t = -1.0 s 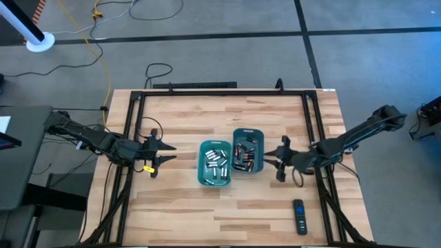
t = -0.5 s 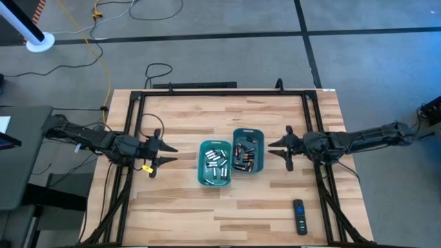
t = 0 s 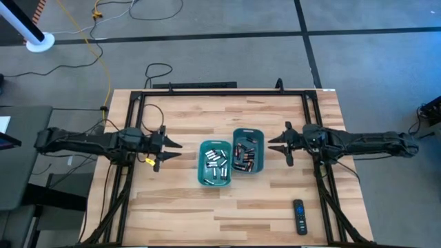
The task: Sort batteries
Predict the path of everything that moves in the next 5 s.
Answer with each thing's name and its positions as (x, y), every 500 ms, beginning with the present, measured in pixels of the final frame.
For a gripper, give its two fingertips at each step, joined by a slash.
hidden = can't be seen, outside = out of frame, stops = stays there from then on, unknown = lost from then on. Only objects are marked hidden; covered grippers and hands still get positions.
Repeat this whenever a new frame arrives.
robot's left gripper: (183, 148)/(182, 154) (175, 144)/(174, 150) stops
robot's right gripper: (268, 147)/(268, 142) (270, 147)/(271, 142) (272, 146)/(272, 141) (275, 148)/(274, 143) (274, 151)/(273, 146) (271, 155)/(270, 150) stops

